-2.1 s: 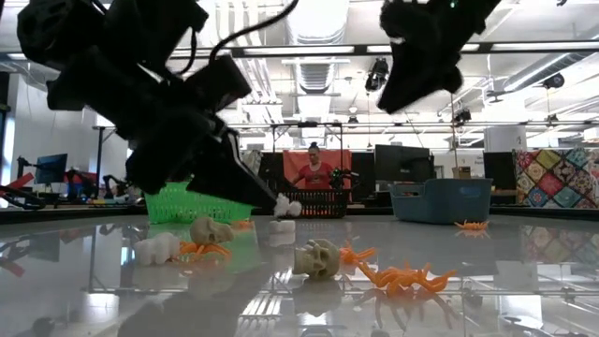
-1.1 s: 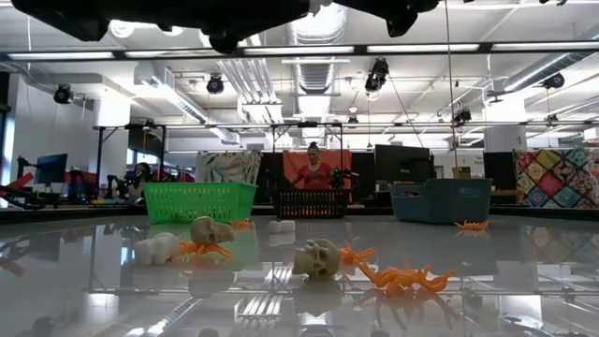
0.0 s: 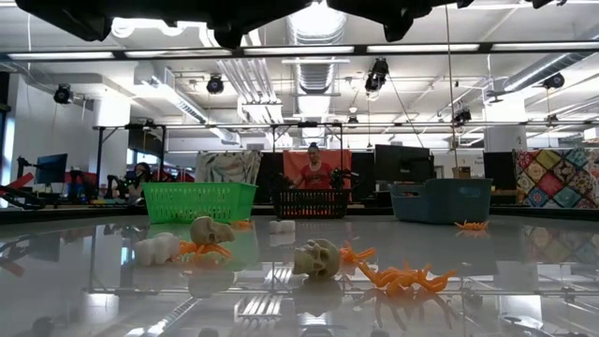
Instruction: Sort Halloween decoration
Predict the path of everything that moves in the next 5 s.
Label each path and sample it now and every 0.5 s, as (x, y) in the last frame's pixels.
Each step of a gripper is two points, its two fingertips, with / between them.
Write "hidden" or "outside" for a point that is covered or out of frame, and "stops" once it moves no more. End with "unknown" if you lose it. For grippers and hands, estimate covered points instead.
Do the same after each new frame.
white ghost toy: (317, 0) (318, 0) (318, 0) (320, 3) (320, 5) (320, 8) (359, 61) (424, 148) (437, 167) hidden hidden
robot's left gripper: outside outside (308, 1)/(308, 0) (310, 5)/(310, 4) (311, 6)/(311, 5) (311, 9)/(311, 8) (302, 38)/(307, 33) (299, 47)/(306, 41) (298, 49)/(305, 43) (297, 56)/(304, 50) (279, 104)/(279, 99)
robot's right gripper: outside/(326, 4) outside outside/(327, 7) (327, 5)/(328, 17) outside/(322, 10) (321, 9)/(321, 10) (330, 29)/(330, 30) (430, 146)/(431, 146) (435, 159)/(438, 159) (428, 158)/(440, 157) (402, 117)/(409, 122)

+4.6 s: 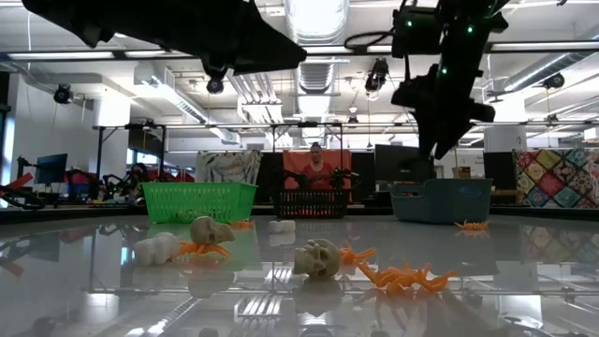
orange toy spider: (472, 226) (472, 226) (472, 226) (472, 226) (472, 226) (472, 226) (471, 225) (469, 222) (466, 226) (461, 226) (455, 222)
robot's left gripper: (296, 62)/(303, 56) (271, 111)/(269, 106) (276, 79)/(265, 77) (322, 56)/(320, 51) (324, 40)/(322, 32) (335, 31)/(335, 21) (345, 43)/(345, 34) (345, 42)/(345, 33) (345, 42)/(345, 33) (345, 42)/(345, 33) (349, 95)/(347, 88)
robot's right gripper: (425, 155)/(437, 156) (400, 105)/(404, 112) (505, 121)/(503, 135) (483, 172)/(491, 177) (497, 197)/(494, 195) (476, 212)/(480, 207) (472, 228)/(482, 226) (474, 227)/(481, 226) (473, 220)/(479, 220) (472, 225)/(478, 224) (456, 230)/(465, 227)

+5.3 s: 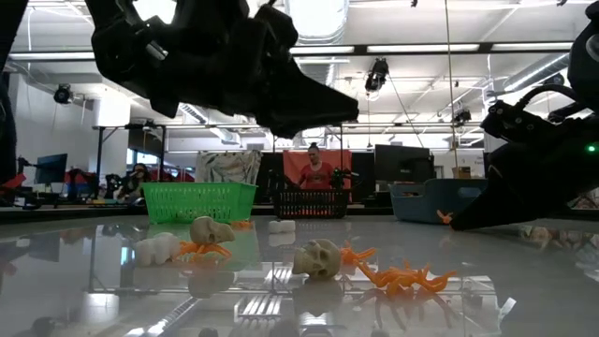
robot's left gripper: (355, 111)/(354, 105) (356, 106)/(356, 100) (356, 106)/(356, 99) (358, 120)/(359, 115) (400, 167)/(400, 167) (342, 97)/(342, 97) (283, 53)/(283, 53) (270, 69)/(270, 69) stops
robot's right gripper: (458, 231)/(463, 229) (456, 226)/(456, 226) (449, 216)/(449, 216) (460, 191)/(460, 191) (478, 182)/(478, 183) (492, 190)/(494, 190) (416, 175)/(446, 183) (447, 203)/(479, 200) (438, 219)/(469, 217) (430, 221)/(448, 220) (433, 221)/(442, 220)

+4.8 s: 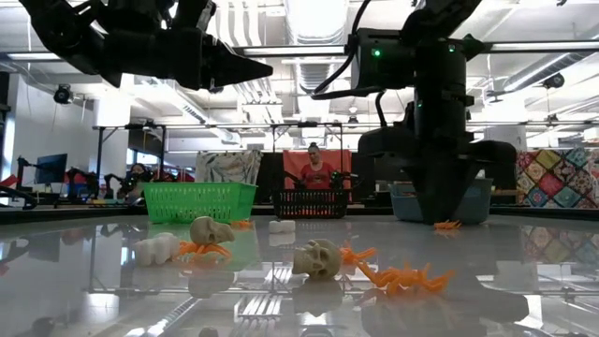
orange toy spider: (447, 226) (447, 226) (443, 226) (439, 226) (439, 226) (438, 227) (441, 224) (433, 226) stops
robot's left gripper: (271, 71)/(271, 71) (271, 71)/(271, 71) (271, 71)/(271, 71) (271, 72)/(271, 72) (271, 73)/(271, 73) (271, 73)/(271, 73) (271, 73)/(271, 73) (272, 71)/(272, 71) (272, 68)/(272, 68) (274, 58)/(274, 58) (273, 55)/(273, 55)
robot's right gripper: (433, 221)/(443, 220) (432, 220)/(441, 220) (427, 217)/(436, 217) (427, 207)/(453, 208) (427, 228)/(452, 227) (434, 228)/(442, 228) (435, 220)/(441, 220) (420, 188)/(425, 189) (432, 212)/(433, 212) (435, 183)/(435, 183) (440, 186)/(437, 185)

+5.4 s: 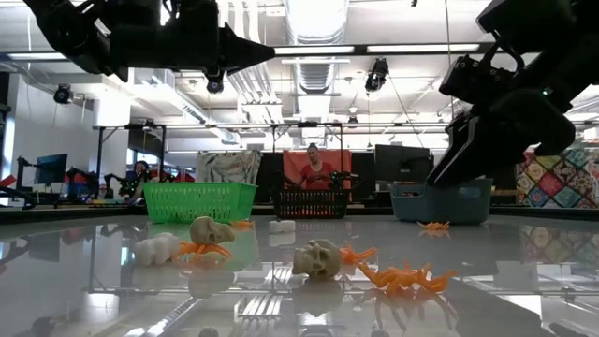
blue plastic basket: (441, 200) (441, 196) (441, 191) (442, 188) (445, 200) stops
robot's left gripper: (273, 53)/(273, 53) (273, 53)/(273, 53) (273, 53)/(273, 53) (273, 53)/(273, 53) (273, 53)/(273, 53) (273, 53)/(273, 53) (273, 52)/(273, 52) (273, 52)/(273, 52) (279, 50)/(279, 50) (283, 38)/(283, 38) (269, 32)/(269, 32)
robot's right gripper: (438, 185)/(430, 182) (433, 213)/(424, 206) (439, 232)/(429, 224) (439, 231)/(432, 227) (434, 225)/(432, 223) (430, 211)/(429, 210) (416, 145)/(414, 145) (424, 110)/(425, 113) (461, 170)/(463, 173) (457, 194)/(461, 195) (414, 202)/(431, 204)

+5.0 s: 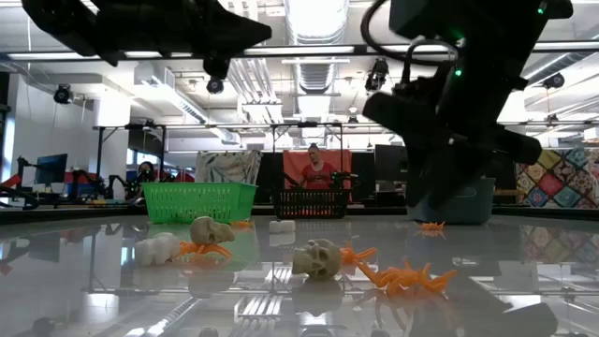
orange toy spider: (431, 226) (431, 226) (431, 226) (431, 226) (430, 226) (429, 226) (428, 225) (425, 224) (416, 213) (383, 172) (324, 117)
robot's left gripper: (269, 32)/(269, 32) (256, 13)/(256, 13) (248, 13)/(248, 13) stops
robot's right gripper: (414, 202)/(431, 204) (416, 209)/(445, 208) (424, 216)/(446, 216) (423, 220)/(441, 218) (428, 226)/(442, 222) (428, 227)/(437, 224) (431, 227)/(435, 225) (433, 226)/(434, 226) (425, 220)/(425, 220) (394, 170)/(394, 170) (318, 115)/(318, 115)

